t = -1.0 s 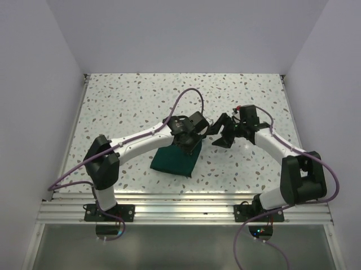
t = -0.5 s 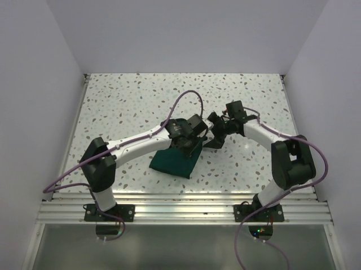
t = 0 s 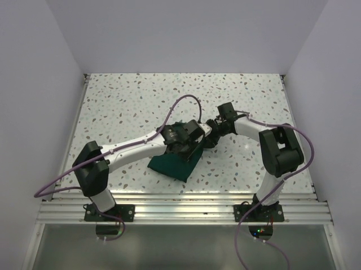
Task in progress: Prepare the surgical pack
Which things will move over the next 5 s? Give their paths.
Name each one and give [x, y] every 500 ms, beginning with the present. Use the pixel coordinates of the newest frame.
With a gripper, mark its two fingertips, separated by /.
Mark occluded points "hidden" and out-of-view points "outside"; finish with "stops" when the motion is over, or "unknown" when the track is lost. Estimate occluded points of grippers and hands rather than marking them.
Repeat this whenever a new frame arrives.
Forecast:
folded dark green surgical cloth: [179, 151] [179, 152] [179, 152] [180, 152] [184, 151] [185, 151] [186, 151] [186, 151] [186, 151] [187, 150] [190, 147]
robot's left gripper: [186, 155]/[187, 156] [186, 159]/[192, 165] [178, 167]/[185, 174] [181, 171]/[181, 171] [175, 169]/[183, 176] [192, 154]/[192, 154] [184, 181]/[184, 181] [174, 157]/[176, 157] [158, 153]/[158, 153] [154, 164]/[154, 164] [162, 142]/[162, 142]
robot's right gripper: [192, 140]/[197, 147] [195, 145]/[195, 146] [194, 143]/[195, 144] [198, 142]/[198, 142] [203, 138]/[210, 148] [209, 141]/[209, 141] [202, 159]/[202, 159] [210, 130]/[211, 130] [212, 133]/[212, 133] [209, 140]/[209, 140] [216, 134]/[216, 134]

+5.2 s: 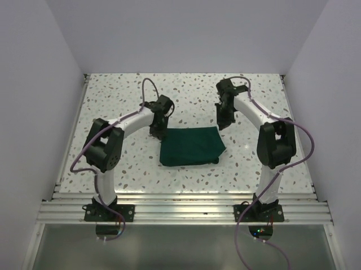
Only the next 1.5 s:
folded dark green surgical cloth: [191, 146] [191, 146] [189, 144] [187, 140]
robot's left gripper: [161, 139]/[161, 139] [153, 147]/[153, 147] [160, 147]/[160, 147] [145, 143]/[151, 142]
robot's right gripper: [220, 129]/[220, 129] [225, 146]/[225, 146] [215, 149]/[215, 149] [216, 139]/[223, 140]

